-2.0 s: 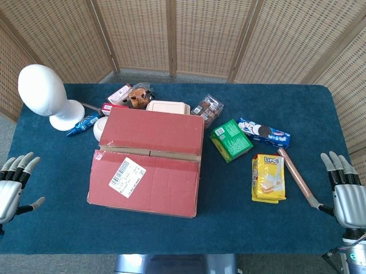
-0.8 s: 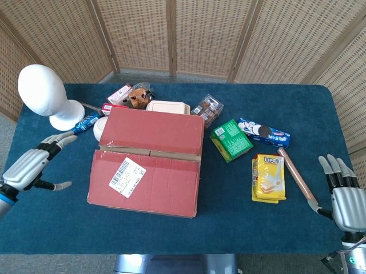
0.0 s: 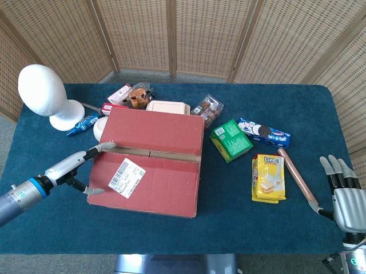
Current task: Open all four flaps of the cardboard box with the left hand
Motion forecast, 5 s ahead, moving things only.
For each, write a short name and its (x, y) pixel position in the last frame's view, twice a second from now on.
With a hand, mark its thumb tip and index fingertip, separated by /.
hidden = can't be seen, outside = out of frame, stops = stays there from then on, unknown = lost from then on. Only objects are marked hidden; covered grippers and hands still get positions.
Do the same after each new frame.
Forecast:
red cardboard box: (147, 162) (146, 163) (146, 163) (141, 187) (146, 180) (146, 180) (146, 180) (146, 180) (146, 180) (148, 170) (148, 162)
left robot hand: (104, 191)/(116, 145) (97, 200)/(117, 148) (79, 220)/(113, 164) (66, 240)/(108, 188) (90, 225)/(117, 174) (113, 210)/(133, 164) (119, 199)/(138, 157) (120, 187)/(138, 147) (121, 164)/(136, 120) (129, 134)/(142, 90) (140, 119)/(150, 75)
right robot hand: (309, 201)/(321, 157) (308, 201)/(320, 158) (307, 203)/(318, 159) (306, 203)/(316, 159) (305, 204)/(315, 160) (305, 204)/(314, 160) (306, 203)/(316, 159) stops

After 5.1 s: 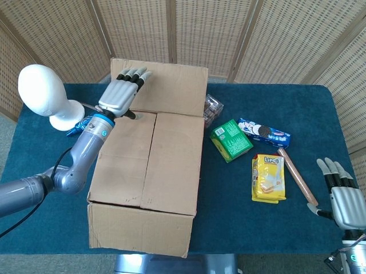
red cardboard box: (149, 160) (149, 165) (149, 166) (149, 166) (150, 166) (152, 166) (153, 166) (158, 165) (163, 165) stops
left robot hand: (142, 116)/(152, 73) (142, 131)/(153, 90) (138, 153)/(156, 116) (140, 165)/(162, 130) (153, 165)/(177, 128) (164, 159)/(189, 122) (189, 150)/(213, 117) (214, 151)/(238, 121) (215, 159)/(239, 132) (198, 161)/(221, 136) (169, 164)/(187, 143)
right robot hand: (308, 204)/(318, 159) (308, 204)/(318, 159) (307, 205)/(317, 160) (306, 206)/(316, 161) (307, 206)/(316, 161) (307, 207)/(316, 162) (306, 207)/(316, 162) (307, 207)/(316, 162) (307, 208)/(316, 162) (305, 209)/(313, 163) (303, 210)/(310, 165)

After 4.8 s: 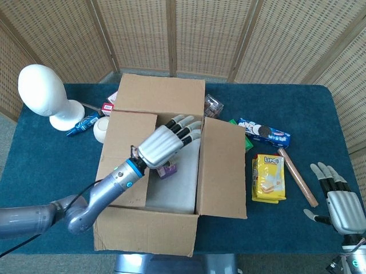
red cardboard box: (164, 166) (164, 166) (164, 166) (164, 166) (162, 166) (159, 165) (155, 162) (153, 162) (147, 162) stops
left robot hand: (178, 158)/(201, 136) (154, 172)/(165, 154) (159, 175)/(170, 157) (160, 177)/(171, 160) (154, 176)/(164, 159) (145, 168)/(151, 151) (121, 159)/(120, 142) (108, 155)/(101, 140) (89, 153)/(79, 139) (74, 162)/(64, 150) (62, 170)/(54, 133)

